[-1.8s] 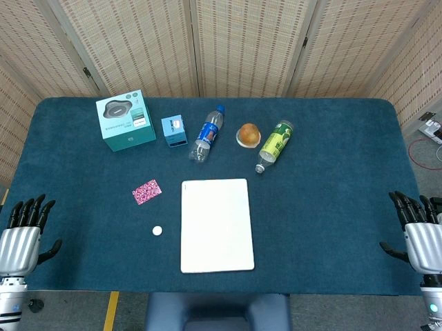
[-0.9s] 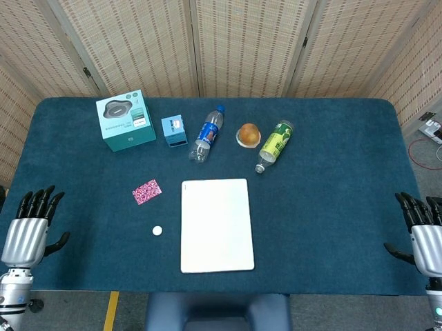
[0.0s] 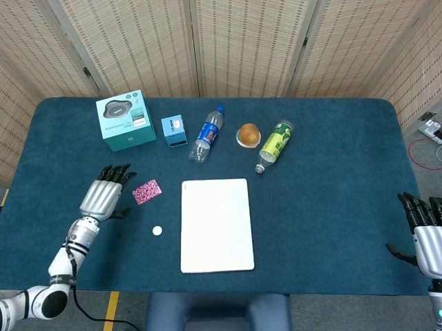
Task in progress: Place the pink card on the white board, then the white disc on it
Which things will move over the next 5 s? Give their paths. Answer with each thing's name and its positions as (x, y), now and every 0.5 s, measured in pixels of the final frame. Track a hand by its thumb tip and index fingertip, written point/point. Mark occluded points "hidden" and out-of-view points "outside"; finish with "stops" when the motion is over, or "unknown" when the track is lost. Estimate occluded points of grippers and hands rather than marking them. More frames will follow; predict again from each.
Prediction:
pink patterned card: (147, 192) (147, 192) (147, 192) (147, 192) (147, 192) (145, 190) (145, 190) (145, 191) (154, 192) (178, 200) (201, 215)
left robot hand: (130, 209)/(136, 174) (146, 207)/(153, 177) (153, 203)/(158, 176) (151, 203)/(155, 177) (145, 202)/(148, 175) (142, 199)/(145, 176) (143, 199)/(146, 176) (144, 200)/(146, 177) (151, 201)/(156, 177) (175, 210)/(184, 186) (196, 224)/(210, 202)
right robot hand: (387, 243)/(398, 194) (387, 243)/(399, 194) (388, 244)/(400, 194) (389, 243)/(401, 194) (390, 244)/(402, 195) (391, 245)/(403, 196) (392, 245)/(405, 196) (393, 246)/(407, 197) (393, 246)/(407, 197) (394, 246)/(408, 197) (396, 247)/(411, 198)

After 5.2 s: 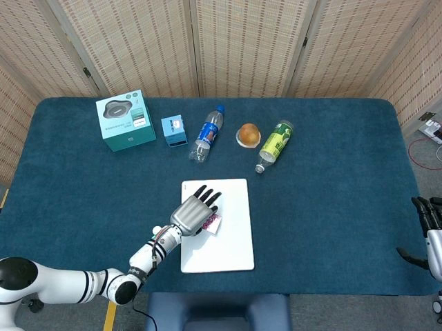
small white disc: (157, 230) (157, 230) hidden hidden (157, 230) (157, 230) (157, 230) (160, 229) (179, 225) (202, 224) (210, 223)
left robot hand: (202, 229)/(217, 208) (204, 232)/(224, 204) (181, 226)/(195, 204) (160, 235)/(172, 219) (157, 236)/(168, 218) (156, 236)/(166, 218) (155, 235)/(165, 218) (157, 234)/(167, 217) (175, 230)/(187, 213) (198, 230)/(211, 211) (207, 229)/(220, 210)
right robot hand: (397, 248)/(412, 199) (399, 249)/(415, 199) (395, 248)/(410, 198) (389, 247)/(403, 198) (390, 247)/(404, 198) (390, 248)/(404, 198) (389, 248)/(403, 198) (389, 248)/(403, 198) (391, 248)/(406, 198) (396, 249)/(411, 200) (399, 250)/(415, 201)

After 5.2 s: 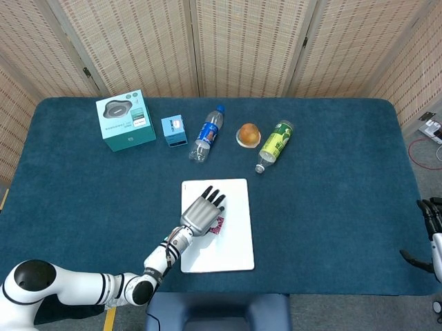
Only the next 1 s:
left robot hand: (210, 228)/(223, 209) (177, 209)/(185, 183) (118, 204)/(118, 177)
right robot hand: (401, 250)/(417, 201) (398, 250)/(415, 201) (392, 250)/(406, 201)

